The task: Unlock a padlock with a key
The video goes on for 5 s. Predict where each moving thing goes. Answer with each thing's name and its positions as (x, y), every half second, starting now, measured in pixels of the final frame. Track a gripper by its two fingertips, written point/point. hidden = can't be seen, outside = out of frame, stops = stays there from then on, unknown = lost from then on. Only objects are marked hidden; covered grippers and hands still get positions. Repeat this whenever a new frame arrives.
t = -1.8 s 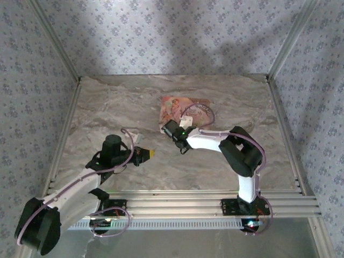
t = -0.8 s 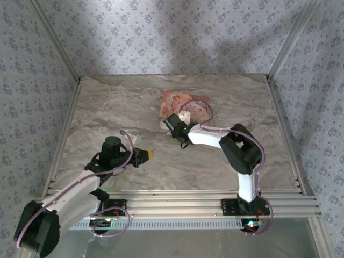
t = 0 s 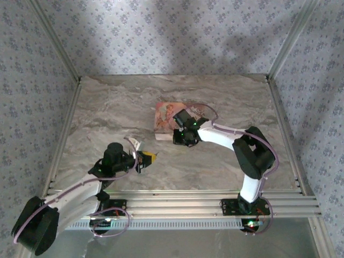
small metal key: (157, 154) (164, 150) (167, 147) (170, 144) (171, 141) (171, 140) (171, 139) (173, 140) (173, 142) (172, 144) (170, 145)
robot's left gripper: (155, 156)/(155, 156) (162, 151)/(162, 152) (166, 146)/(166, 146) (168, 144)/(168, 144) (169, 142)/(170, 142) (170, 141)/(170, 141) (170, 140)/(170, 140) (171, 140)/(171, 140) (172, 142)/(172, 142) (171, 144)/(171, 144) (169, 146)/(169, 146)
robot's right gripper: (176, 141)/(178, 142) (175, 137)/(177, 138) (175, 136)/(177, 137) (175, 136)/(177, 137) (175, 135)/(177, 136) (174, 135)/(176, 136) (174, 134)/(176, 135) (175, 135)/(177, 136) (174, 136)/(176, 137) (174, 138)/(175, 139) (172, 140)/(173, 141)

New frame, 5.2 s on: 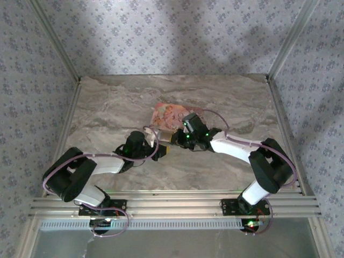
small blue padlock: (171, 144) (171, 138) (173, 137) (173, 138) hidden hidden hidden hidden hidden hidden hidden
small metal key: (169, 147) (170, 141) (170, 140) (171, 142) hidden hidden hidden hidden (168, 146) stops
robot's left gripper: (169, 147)/(169, 147) (170, 143)/(170, 143) (169, 140)/(169, 140) (169, 145)/(169, 145) (169, 145)/(169, 145) (169, 145)/(169, 145) (169, 145)/(169, 145) (169, 146)/(169, 146) (163, 141)/(166, 142) (163, 147)/(167, 146) (166, 146)/(169, 146)
robot's right gripper: (172, 142)/(173, 142) (172, 146)/(172, 146) (175, 150)/(175, 150) (171, 141)/(180, 145) (170, 140)/(179, 145) (171, 137)/(178, 142) (171, 137)/(177, 142) (172, 137)/(174, 139) stops

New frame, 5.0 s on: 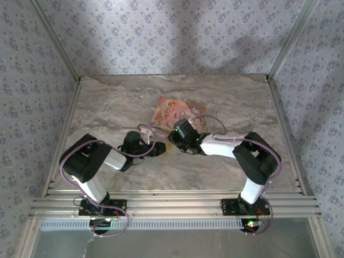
robot's left gripper: (166, 146)/(169, 146) (168, 146)/(169, 146) (169, 145)/(170, 145) (169, 144)/(170, 144) (172, 147)/(172, 147) (172, 150)/(172, 150) (171, 148)/(171, 148) (164, 146)/(169, 148) (167, 149)/(169, 149) (169, 150)/(170, 150) (174, 152)/(174, 153)
robot's right gripper: (171, 137)/(173, 139) (171, 137)/(173, 139) (171, 137)/(173, 139) (171, 138)/(173, 140) (171, 140)/(174, 142) (173, 143)/(175, 145) (173, 142)/(175, 144) (170, 145)/(173, 146) (171, 144)/(173, 146) (171, 144)/(173, 146) (174, 146)/(177, 148)

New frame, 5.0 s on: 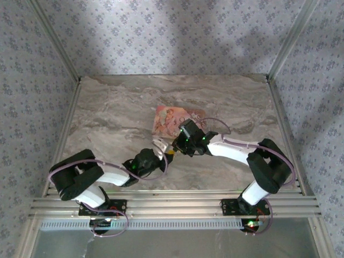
robot's left gripper: (174, 152)/(174, 153) (177, 156)/(177, 156) (171, 155)/(171, 156) (171, 155)/(172, 155) (173, 157)/(173, 157) (171, 156)/(171, 156) (170, 156)/(170, 156) (170, 155)/(170, 155) (172, 155)/(172, 156) (161, 153)/(166, 156) (143, 150)/(149, 153)
robot's right gripper: (174, 146)/(177, 148) (177, 149)/(180, 151) (173, 142)/(180, 147) (176, 145)/(184, 150) (175, 146)/(180, 150) (173, 151)/(178, 154) (172, 151)/(177, 154) (171, 151)/(176, 154) (173, 152)/(174, 153) (177, 154)/(178, 155) (184, 157)/(185, 157)

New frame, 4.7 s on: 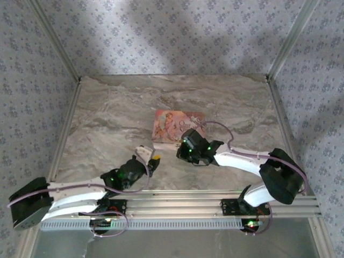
pink printed paper bag: (179, 130) (184, 129) (188, 128) (190, 127) (190, 127) (191, 126) stops
small metal key: hidden hidden (191, 156) (192, 154) (193, 152) (194, 149) (197, 149) (200, 148) (205, 145) (204, 142) (208, 143)
robot's left gripper: (152, 151)/(158, 155) (141, 152)/(147, 154) (144, 156)/(150, 159) (146, 157)/(152, 160) (146, 157)/(152, 160) (145, 156)/(151, 160) (146, 155)/(152, 158) (147, 154)/(153, 157) (146, 150)/(153, 153) (144, 147)/(153, 151) (121, 138)/(141, 142)
robot's right gripper: (179, 155)/(180, 155) (185, 156)/(185, 156) (194, 151)/(195, 152) (195, 148)/(196, 148) (197, 145)/(198, 146) (197, 146)/(198, 146) (200, 144)/(201, 145) (202, 144)/(203, 145) (209, 140)/(210, 140) (211, 142)/(211, 143) (202, 136)/(203, 137)

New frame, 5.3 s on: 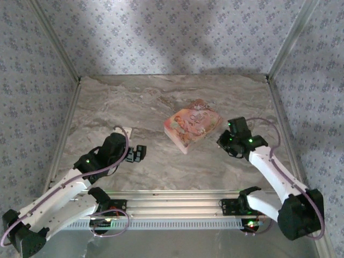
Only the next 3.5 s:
small metal key: (218, 146) (227, 156) stops
robot's left gripper: (123, 142)/(142, 146) (136, 147)/(154, 151) (134, 138)/(153, 144) (108, 114)/(129, 115) (98, 124)/(118, 125) (92, 128)/(111, 126) (98, 123)/(117, 121) (99, 123)/(117, 122)
robot's right gripper: (220, 142)/(221, 143) (229, 152)/(231, 153) (228, 141)/(237, 149) (236, 119)/(254, 127) (239, 120)/(259, 124) (243, 120)/(262, 125) (237, 123)/(255, 126) (233, 123)/(252, 125)

